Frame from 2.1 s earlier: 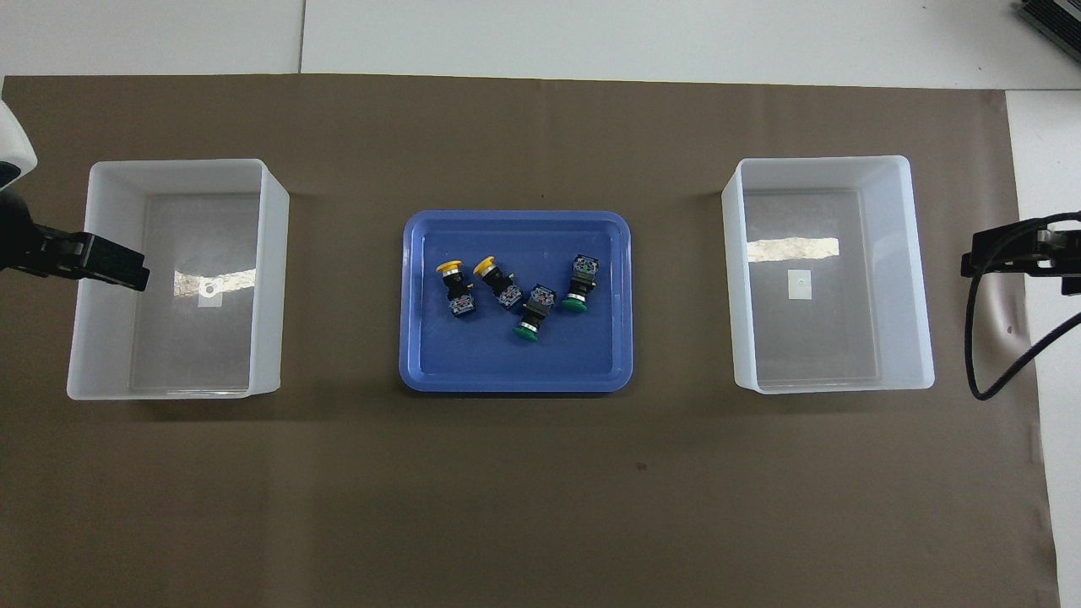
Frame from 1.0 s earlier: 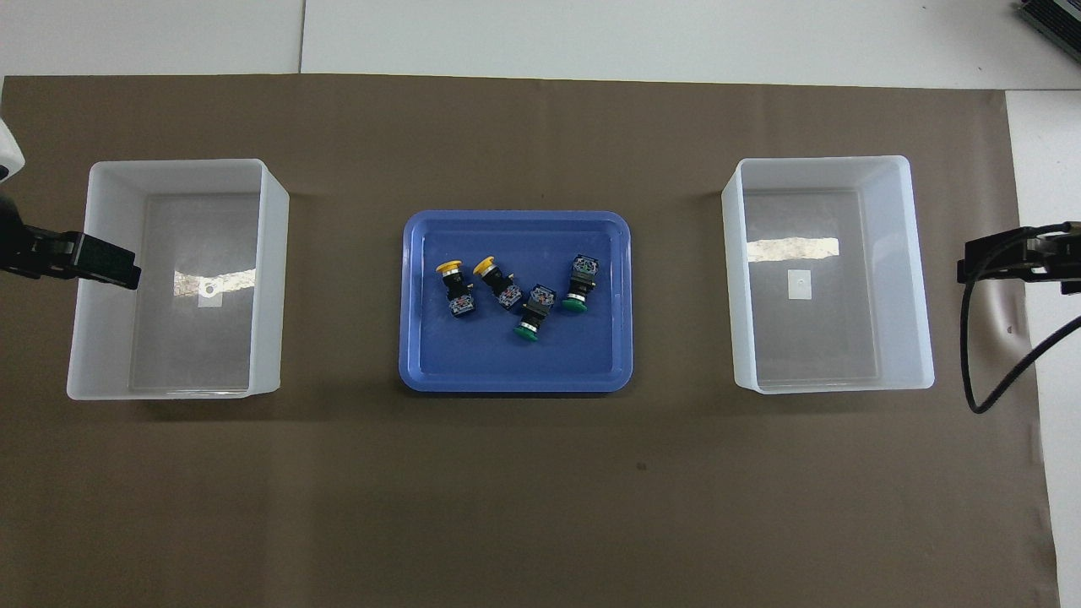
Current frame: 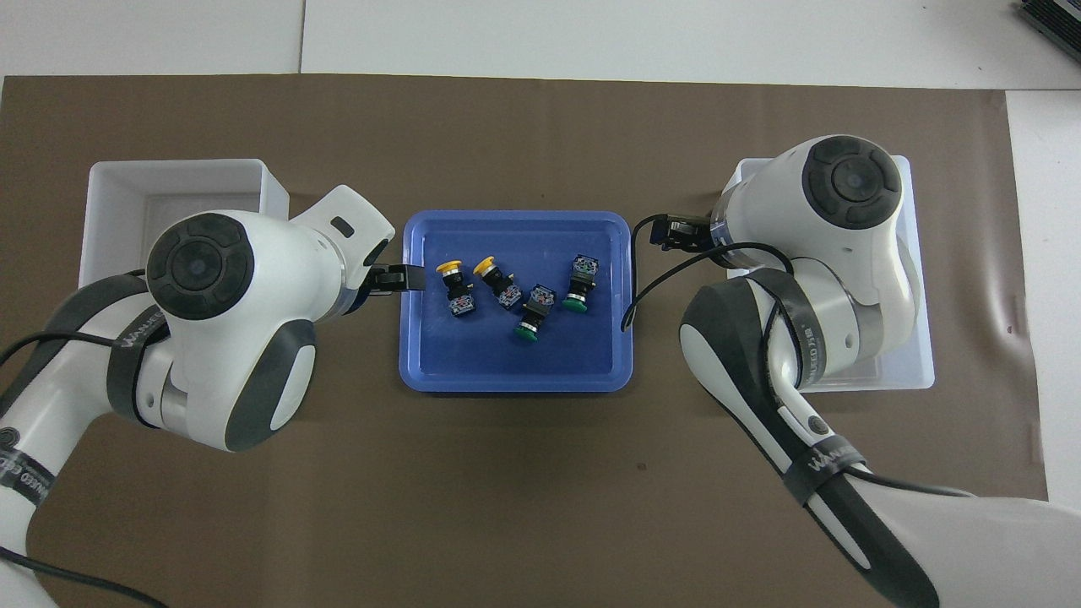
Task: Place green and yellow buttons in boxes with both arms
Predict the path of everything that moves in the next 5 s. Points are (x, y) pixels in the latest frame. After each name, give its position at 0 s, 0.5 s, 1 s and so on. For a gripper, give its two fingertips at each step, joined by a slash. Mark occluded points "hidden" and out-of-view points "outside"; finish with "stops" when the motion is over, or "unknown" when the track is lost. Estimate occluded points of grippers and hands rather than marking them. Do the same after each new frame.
yellow push button: (454, 287) (454, 287) (454, 287) (449, 284) (400, 263) (270, 239) (162, 228) (153, 230) (171, 232) (178, 234) (185, 235)
green push button: (579, 284) (579, 284) (579, 284) (579, 284) (579, 284) (582, 279) (636, 257) (763, 228) (822, 233) (819, 252) (813, 269)
robot's left gripper: (401, 277)/(332, 281) (452, 288)/(391, 301) (478, 280)/(430, 294) (468, 284)/(443, 291) (412, 264)/(383, 271) (288, 236)/(257, 239) (162, 238)/(129, 235) (167, 233)/(137, 229) (185, 237)/(155, 233) (191, 223)/(127, 214) (194, 215)/(121, 206)
robot's right gripper: (736, 254)/(671, 241) (671, 264)/(610, 248) (633, 274)/(576, 255) (610, 286)/(565, 272) (609, 291)/(566, 278) (597, 288)/(572, 279) (628, 264)/(602, 253) (803, 224)/(772, 215) (833, 230)/(805, 226) (828, 252)/(802, 249) (846, 265)/(802, 261)

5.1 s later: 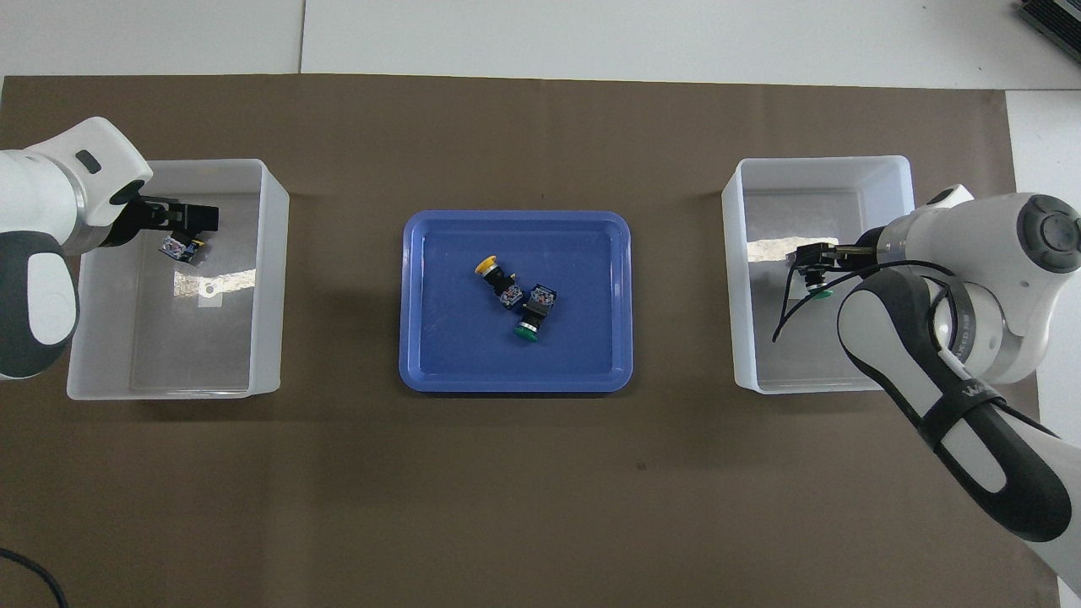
yellow push button: (498, 282) (498, 282) (498, 282) (498, 282) (498, 279) (498, 275) (399, 255) (204, 212) (181, 228) (201, 244) (211, 249)
green push button: (534, 312) (534, 312) (534, 312) (534, 312) (534, 312) (534, 312) (534, 312) (534, 312) (534, 312) (540, 310) (664, 264)
robot's left gripper: (206, 214)/(133, 207) (353, 222)/(284, 233) (463, 251)/(402, 278) (519, 271)/(473, 299) (516, 276)/(495, 290) (469, 268)/(443, 279) (328, 238)/(297, 243) (212, 219)/(180, 215) (179, 238)/(149, 226) (212, 257)/(187, 243) (223, 266)/(175, 236)
robot's right gripper: (849, 265)/(800, 260) (875, 229)/(812, 226) (848, 237)/(778, 230) (782, 261)/(711, 253) (775, 268)/(705, 260) (751, 279)/(681, 268) (624, 310)/(561, 293) (569, 313)/(512, 297) (569, 312)/(514, 302) (555, 308)/(527, 304) (661, 254)/(629, 247)

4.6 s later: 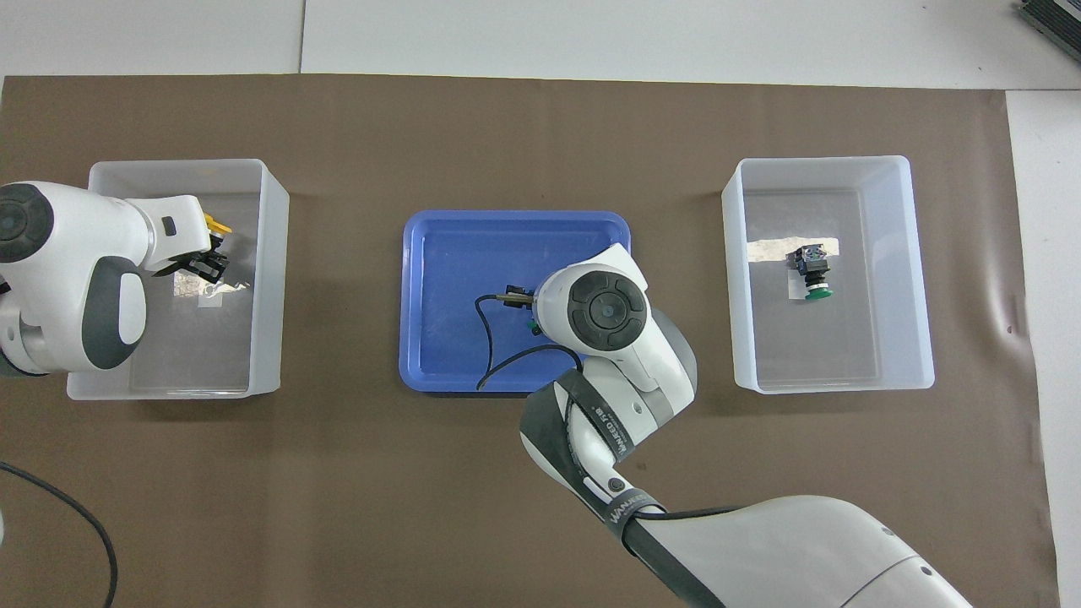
green push button: (542, 309) (697, 252) (817, 266) (805, 296) (798, 301) stops
robot's left gripper: (215, 258)/(190, 244) (223, 264)/(170, 231) (200, 253)/(135, 225) (243, 258)/(168, 246) (170, 264)/(81, 259) (139, 257)/(46, 256) (140, 274)/(48, 274) (142, 287)/(50, 286) (136, 292)/(42, 292) (132, 290)/(38, 290) (131, 281)/(37, 281)
robot's right gripper: (560, 304)/(532, 299) (704, 246)/(670, 241) (837, 254)/(805, 256) (816, 290)/(787, 292) (821, 293)/(779, 296) (861, 257)/(796, 259) (943, 250)/(863, 242) (1069, 265)/(976, 248) outside/(1008, 263) outside/(995, 271) (1077, 287)/(979, 274)

